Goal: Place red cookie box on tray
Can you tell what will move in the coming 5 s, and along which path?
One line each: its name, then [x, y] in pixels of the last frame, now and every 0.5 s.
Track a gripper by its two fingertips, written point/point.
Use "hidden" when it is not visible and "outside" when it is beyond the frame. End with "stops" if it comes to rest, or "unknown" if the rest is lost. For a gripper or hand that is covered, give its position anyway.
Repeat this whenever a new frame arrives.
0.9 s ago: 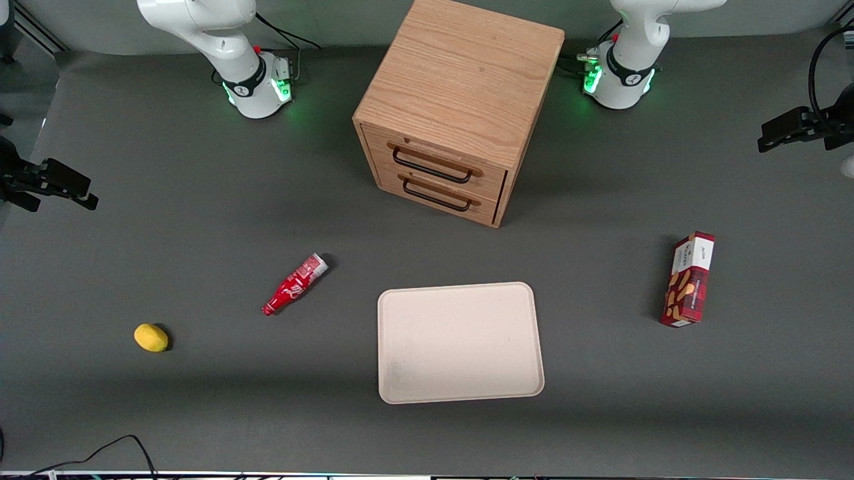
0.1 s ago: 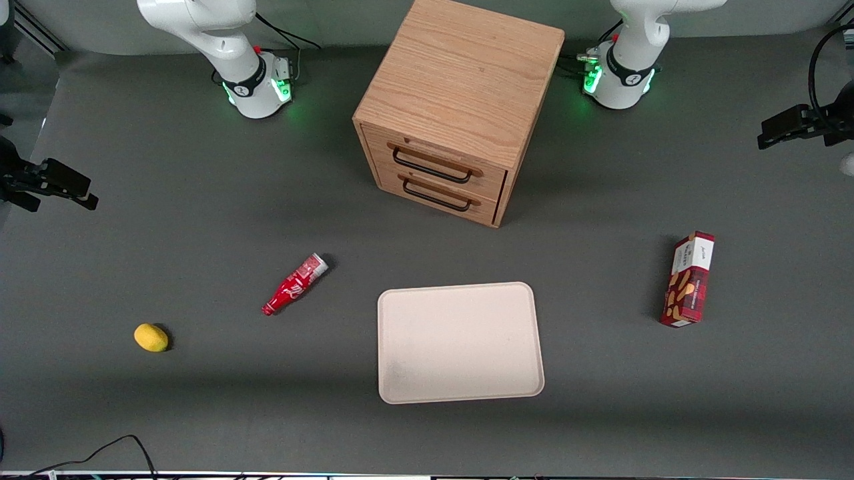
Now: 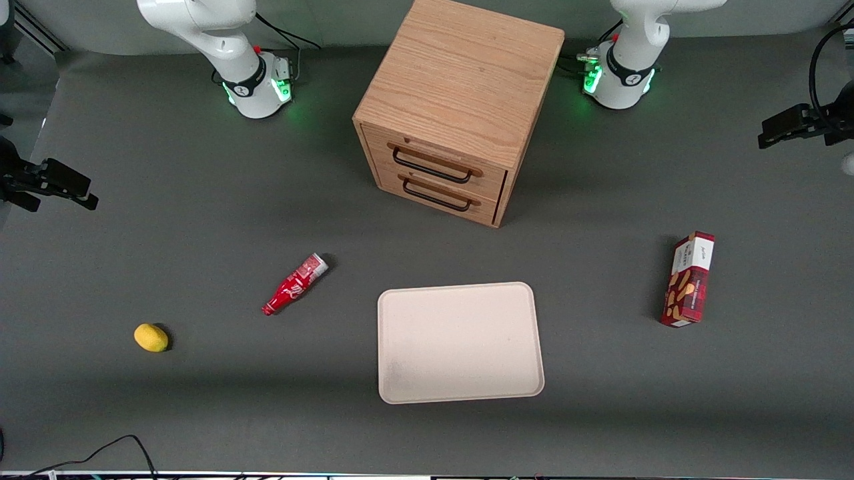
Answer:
red cookie box: [689, 280] [689, 280] [689, 280] [689, 280] [689, 280] [695, 280] [710, 280] [724, 280] [757, 263] [686, 243] [595, 293]
gripper: [762, 143]/[824, 139] [774, 138]/[838, 134] [801, 167]/outside [731, 231]/[776, 242] [695, 256]/[733, 268] [674, 270]/[708, 281] [683, 275]/[693, 278] [696, 280]/[707, 283] [750, 258]/[762, 261] [674, 241]/[687, 240] [588, 290]/[600, 288]

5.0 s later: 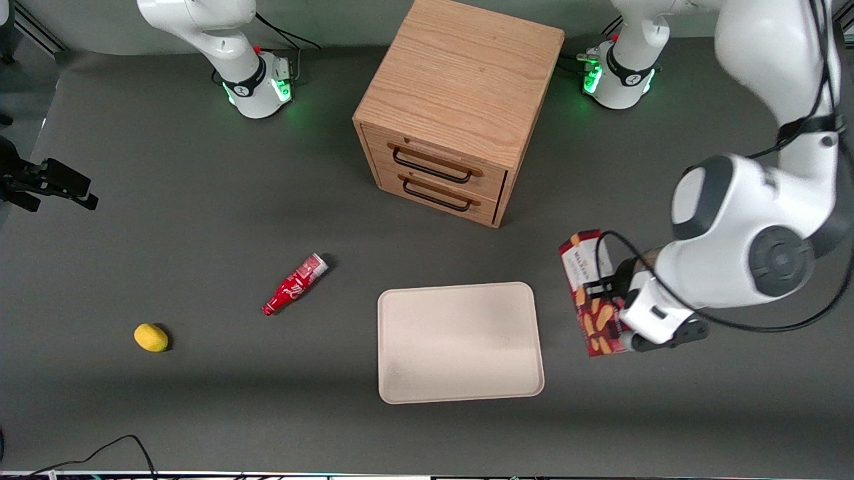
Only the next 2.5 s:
red cookie box: [595, 293] [555, 315] [531, 330] stops
gripper: [588, 290]/[600, 288] [532, 318]/[543, 317] [524, 330]/[535, 328] [516, 331]/[542, 328] [536, 324]/[577, 317] [650, 271]/[702, 258]

